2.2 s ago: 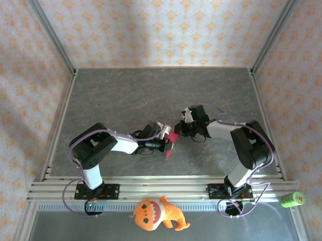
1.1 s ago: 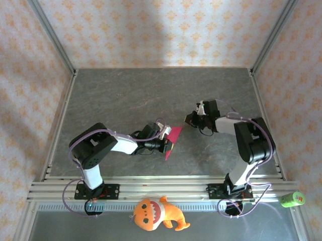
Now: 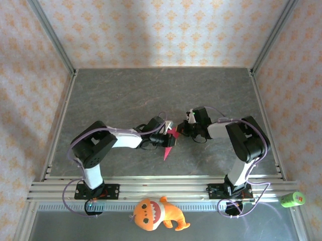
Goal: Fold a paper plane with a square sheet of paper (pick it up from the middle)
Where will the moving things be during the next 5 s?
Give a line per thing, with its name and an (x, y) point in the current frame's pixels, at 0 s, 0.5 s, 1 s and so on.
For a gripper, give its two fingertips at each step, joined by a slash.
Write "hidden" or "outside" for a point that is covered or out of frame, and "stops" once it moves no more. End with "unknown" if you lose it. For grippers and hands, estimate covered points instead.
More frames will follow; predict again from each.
pink folded paper: (171, 139) (170, 140) (164, 145) (163, 147) (163, 147) (163, 147) (162, 146) (161, 135) (159, 130) stops
robot's left gripper: (174, 142)/(175, 142) (171, 147)/(173, 147) (163, 154)/(164, 154) (159, 141)/(160, 142) (152, 141)/(155, 140) (155, 144)/(159, 143) (159, 145)/(162, 144) (160, 129)/(160, 129) (157, 128)/(158, 128) (155, 130)/(160, 130) (153, 135)/(161, 135)
robot's right gripper: (177, 131)/(177, 131) (177, 131)/(177, 131) (177, 131)/(177, 131) (183, 126)/(186, 127) (183, 132)/(186, 135) (177, 140)/(180, 142) (174, 145)/(177, 147) (170, 133)/(175, 136) (163, 127)/(168, 131) (165, 134)/(165, 135) (164, 134)/(165, 135)

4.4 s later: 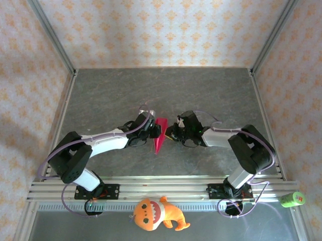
robot's left gripper: (156, 129)/(159, 129) (154, 135)/(162, 135) (152, 135)/(161, 135) (155, 137)/(160, 137) (158, 139)/(162, 139) (159, 141)/(160, 141) (158, 132)/(158, 132) (157, 132)/(157, 132) (156, 132)/(158, 132) (153, 133)/(160, 133) (151, 133)/(159, 132)
robot's right gripper: (165, 134)/(165, 135) (164, 134)/(165, 135) (165, 134)/(165, 135) (165, 134)/(165, 135) (165, 136)/(166, 136) (165, 136)/(166, 136) (177, 127)/(179, 128) (181, 132)/(183, 133) stops

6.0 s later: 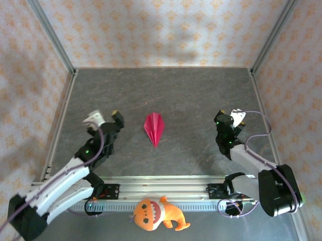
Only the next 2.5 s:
robot's left gripper: (98, 121)/(115, 113) (86, 121)/(104, 115) (92, 118)/(109, 114) (91, 113)/(109, 109) stops

